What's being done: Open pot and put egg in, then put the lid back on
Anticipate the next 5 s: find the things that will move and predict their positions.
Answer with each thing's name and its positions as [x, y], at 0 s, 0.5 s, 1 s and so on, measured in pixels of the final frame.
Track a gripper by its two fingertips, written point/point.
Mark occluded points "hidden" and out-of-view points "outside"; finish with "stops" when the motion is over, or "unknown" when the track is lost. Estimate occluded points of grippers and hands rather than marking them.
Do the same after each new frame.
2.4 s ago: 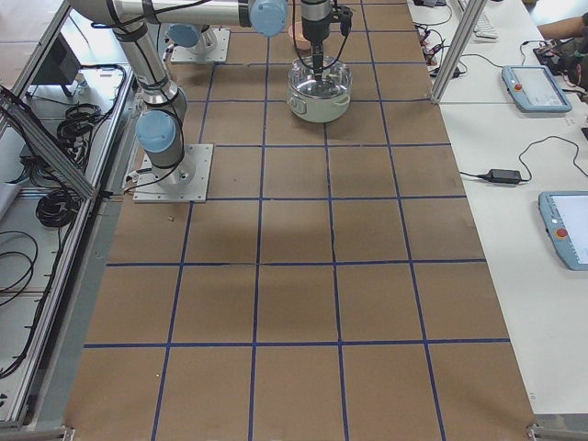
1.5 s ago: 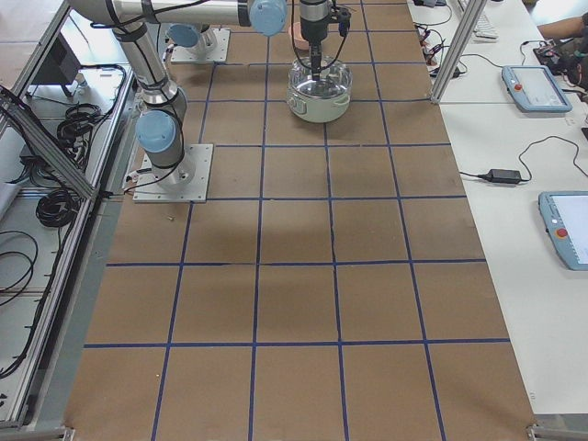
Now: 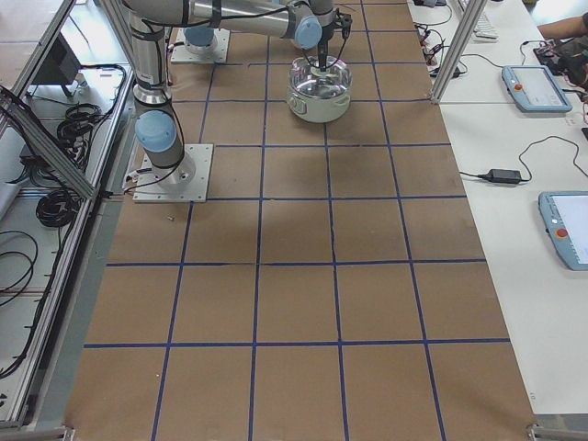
glass pot lid: [320, 75] [320, 74] [320, 72] [318, 75] [314, 82] [311, 90] [310, 90] [310, 93] [311, 97] [311, 102] [311, 103]
robot's left gripper: [305, 22]/[305, 32] [305, 30]/[305, 40] [305, 33]/[304, 43] [303, 35]/[303, 45] [302, 39]/[302, 45] [301, 40]/[301, 45] [305, 36]/[305, 41] [312, 19]/[312, 25] [324, 32]/[324, 38] [329, 71]/[329, 78] [321, 86]/[320, 94]
robot's right gripper: [324, 54]/[323, 71] [323, 60]/[323, 71] [325, 59]/[325, 69] [320, 58]/[321, 68] [316, 69]/[317, 80] [314, 73]/[316, 84] [314, 73]/[315, 84] [315, 76]/[316, 87] [316, 84]/[318, 95] stops

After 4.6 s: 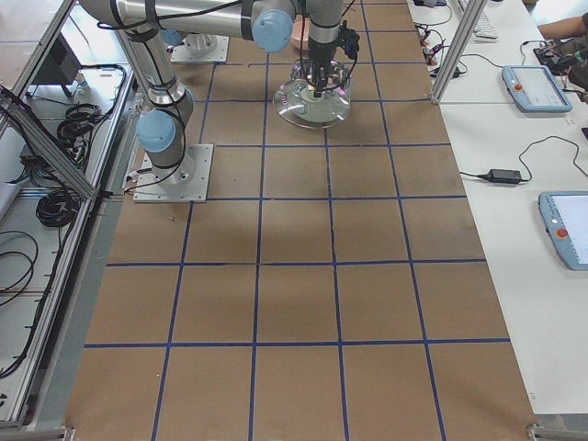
glass pot lid: [311, 103] [311, 103] [312, 100] [313, 92] [313, 83] [314, 78] [315, 73] [316, 68] [316, 70] stops
robot's left gripper: [327, 78]/[327, 85] [321, 87]/[319, 94] [324, 74]/[321, 87] [314, 21]/[313, 34] outside/[309, 2] outside stops
robot's right gripper: [316, 85]/[318, 96] [316, 85]/[318, 96] [316, 85]/[318, 96] [315, 79]/[317, 90] [319, 63]/[320, 74] [320, 53]/[320, 63] [319, 49]/[319, 59] [318, 52]/[318, 62] [318, 54]/[319, 64] stops

